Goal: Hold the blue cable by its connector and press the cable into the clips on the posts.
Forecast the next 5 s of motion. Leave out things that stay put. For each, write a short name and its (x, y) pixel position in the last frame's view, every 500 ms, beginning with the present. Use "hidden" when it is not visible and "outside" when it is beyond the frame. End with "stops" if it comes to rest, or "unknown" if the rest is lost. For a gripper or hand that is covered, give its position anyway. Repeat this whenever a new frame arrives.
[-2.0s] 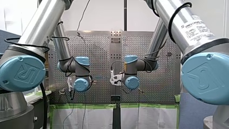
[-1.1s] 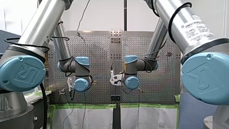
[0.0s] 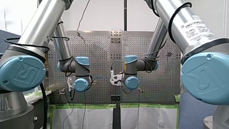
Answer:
blue cable: (85, 106) (85, 106) (85, 106) (85, 106) (85, 106) (85, 106) (86, 107) (86, 107) (86, 108) (85, 105) (84, 98)
robot's left gripper: (90, 79) (90, 79) (90, 79) (90, 79) (90, 79) (90, 79) (90, 79) (92, 82) (92, 85) (89, 80) (87, 72)
robot's right gripper: (122, 76) (122, 76) (122, 76) (122, 76) (122, 76) (122, 76) (122, 85) (123, 84) (124, 83) (120, 76) (116, 62)

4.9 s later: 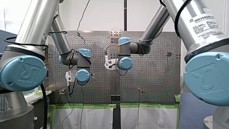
blue cable: (83, 100) (84, 89) (80, 84) (77, 81) (76, 80) (74, 79) (72, 78) (70, 77) (72, 76) stops
robot's left gripper: (87, 75) (86, 61) (83, 49) (75, 42) (75, 39) (72, 36) (69, 34) (71, 36) stops
robot's right gripper: (117, 64) (117, 51) (117, 42) (114, 45) (112, 37) (110, 34) (110, 32) (110, 34) (110, 36) (112, 34) (114, 34)

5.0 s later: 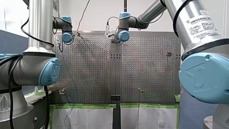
blue cable: (72, 74) (73, 75) (76, 75) (77, 75) (78, 75) (78, 75) (78, 75) (77, 75) (78, 76) (81, 76) (80, 76)

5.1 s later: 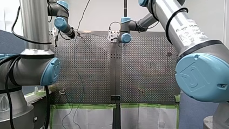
robot's left gripper: (73, 35) (75, 34) (75, 34) (76, 33) (80, 36) (86, 31) (87, 33) stops

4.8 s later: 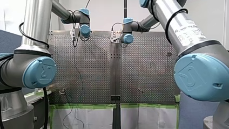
blue cable: (81, 75) (81, 75) (80, 75) (80, 75) (78, 74) (76, 72) (74, 70) (75, 70) (76, 69) (75, 68) (74, 67)
robot's left gripper: (86, 34) (86, 34) (87, 34) (88, 35) (89, 38) (93, 45) (95, 48) (96, 51) (100, 57) (102, 64) (107, 71)
robot's right gripper: (118, 39) (118, 39) (118, 39) (118, 39) (119, 42) (119, 47) (120, 55) (122, 61) (127, 67) (130, 74) (135, 80)

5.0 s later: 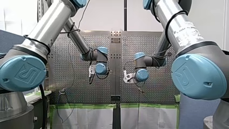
blue cable: (74, 67) (76, 67) (79, 67) (81, 67) (84, 67) (86, 68) (88, 68) (90, 68) (90, 68) stops
robot's left gripper: (107, 71) (113, 77) (119, 79) (126, 83) (130, 89) (132, 95) (134, 93) (137, 93) (138, 94) (137, 95) (136, 97)
robot's right gripper: (135, 80) (141, 83) (144, 86) (146, 85) (149, 87) (153, 93) (158, 96) (160, 93) (163, 94) (164, 99) (165, 98)

